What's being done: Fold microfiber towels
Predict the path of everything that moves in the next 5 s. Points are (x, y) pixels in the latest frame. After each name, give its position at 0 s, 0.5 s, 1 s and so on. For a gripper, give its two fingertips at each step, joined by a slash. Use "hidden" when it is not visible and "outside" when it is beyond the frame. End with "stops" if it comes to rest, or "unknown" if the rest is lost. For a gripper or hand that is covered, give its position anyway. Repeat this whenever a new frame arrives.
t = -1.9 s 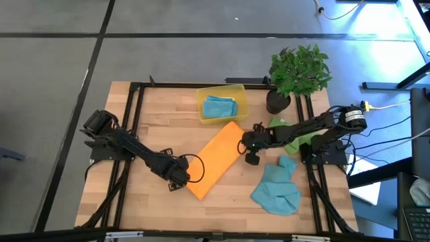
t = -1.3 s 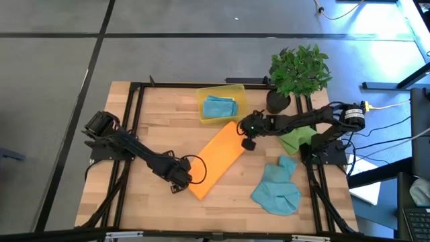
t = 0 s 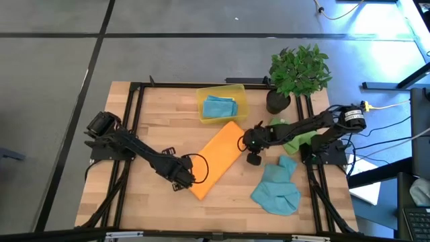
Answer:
robot's left gripper: (178, 169)/(178, 169) (187, 177)/(187, 177) (193, 187)/(193, 187) (189, 180)/(189, 180) (191, 181)/(189, 186) (198, 188)/(196, 193) (204, 181)/(201, 188) (200, 175)/(196, 183) (198, 181)/(194, 189) (191, 175)/(188, 182) (196, 183)/(191, 188)
robot's right gripper: (247, 147)/(247, 146) (246, 135)/(246, 135) (247, 136)/(247, 135) (247, 143)/(247, 143) (241, 146)/(241, 145) (239, 145)/(239, 144) stops

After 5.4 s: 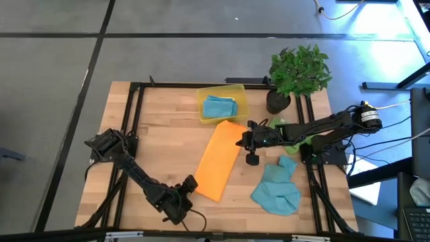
orange microfiber towel: (219, 161) (219, 161) (220, 161) (224, 161) (226, 159) (227, 155) (227, 155) (227, 155) (228, 163) (228, 171) (227, 182)
robot's left gripper: (197, 184)/(192, 188) (195, 186)/(194, 187) (197, 186)/(197, 186) (207, 189)/(207, 189) (213, 180)/(213, 180) (217, 168)/(217, 168) (216, 166)/(216, 166) (214, 165)/(214, 165) (213, 165)/(213, 165) (211, 180)/(211, 180) (210, 212)/(210, 212)
robot's right gripper: (236, 145)/(236, 144) (236, 145)/(236, 144) (235, 145)/(235, 144) (235, 156)/(235, 155) (232, 184)/(231, 179) (229, 189)/(228, 176) (231, 185)/(231, 173) (233, 186)/(233, 175) (232, 181)/(232, 175) (235, 190)/(235, 189) (239, 215)/(239, 214)

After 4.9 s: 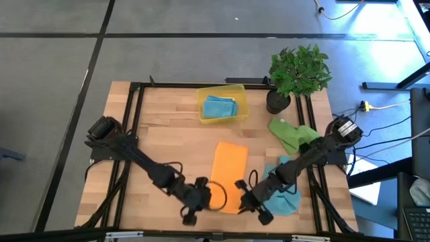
orange microfiber towel: (228, 177) (225, 179) (227, 173) (228, 171) (229, 170) (229, 169) (229, 169) (229, 169) (230, 167) stops
robot's left gripper: (209, 209)/(209, 209) (213, 181)/(213, 181) (220, 155)/(220, 155) (220, 150)/(220, 150) (220, 143)/(219, 148) (214, 169)/(212, 173) (212, 174)/(210, 181) (213, 181)/(210, 188) (213, 177)/(210, 184) (211, 173)/(209, 178) (211, 169)/(208, 174)
robot's right gripper: (239, 215)/(239, 215) (235, 190)/(234, 190) (241, 170)/(241, 169) (242, 164)/(242, 163) (244, 162)/(245, 157) (244, 176)/(243, 168) (236, 193)/(232, 180) (234, 200)/(229, 187) (233, 194)/(230, 181) stops

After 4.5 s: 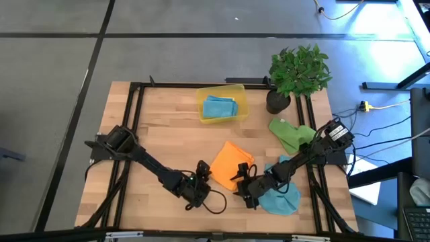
orange microfiber towel: (231, 165) (231, 165) (232, 165) (234, 164) (235, 163) (235, 162) (235, 163) (233, 165) (224, 175) stops
robot's left gripper: (211, 173)/(209, 178) (211, 169)/(208, 174) (210, 172)/(210, 172) (215, 171)/(215, 171) (216, 171)/(216, 171) (216, 170)/(216, 170) (215, 171)/(215, 171) (213, 173)/(213, 173) (209, 191)/(209, 191) (209, 194)/(209, 194) (211, 175)/(211, 175)
robot's right gripper: (233, 194)/(231, 181) (233, 193)/(231, 180) (227, 194)/(225, 182) (228, 194)/(228, 182) (227, 186)/(228, 174) (233, 186)/(234, 175) (234, 188)/(236, 177) (235, 188)/(235, 182) (237, 195)/(237, 194) (238, 192)/(238, 192) (238, 178)/(238, 178)

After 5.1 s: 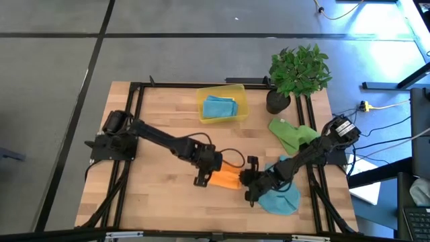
orange microfiber towel: (225, 175) (226, 167) (227, 163) (228, 162) stops
robot's left gripper: (212, 171)/(212, 171) (215, 160)/(215, 161) (210, 147)/(210, 152) (214, 154)/(214, 159) (215, 159)/(215, 164) (205, 137)/(206, 142) (216, 135)/(216, 140) (215, 136)/(215, 141) (215, 136)/(215, 141) (213, 158)/(212, 163) (212, 163)/(211, 168)
robot's right gripper: (238, 177)/(238, 177) (240, 170)/(240, 170) (241, 163)/(241, 162) (241, 158)/(244, 152) (232, 163)/(234, 157) (228, 155)/(228, 154) (227, 154)/(227, 153) (225, 150)/(225, 149) (223, 147)/(224, 143) (227, 182)/(225, 177) (225, 194)/(224, 188)

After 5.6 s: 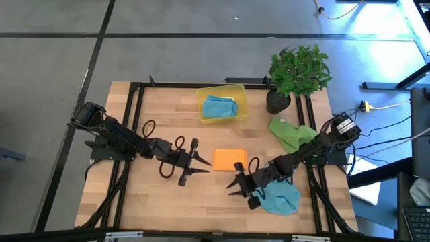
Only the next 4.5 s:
robot's left gripper: (211, 166)/(210, 171) (212, 162)/(211, 168) (214, 150)/(215, 155) (217, 142)/(217, 147) (219, 146)/(219, 151) (220, 146)/(220, 151) (220, 146)/(220, 151) (228, 145)/(228, 150) (229, 148)/(229, 152) (224, 146)/(224, 150)
robot's right gripper: (229, 196)/(227, 190) (224, 188)/(223, 175) (222, 181)/(221, 169) (225, 181)/(225, 170) (225, 179)/(225, 169) (224, 177)/(224, 166) (224, 180)/(224, 169) (222, 177)/(224, 162) (229, 179)/(231, 165) (231, 173)/(233, 159)

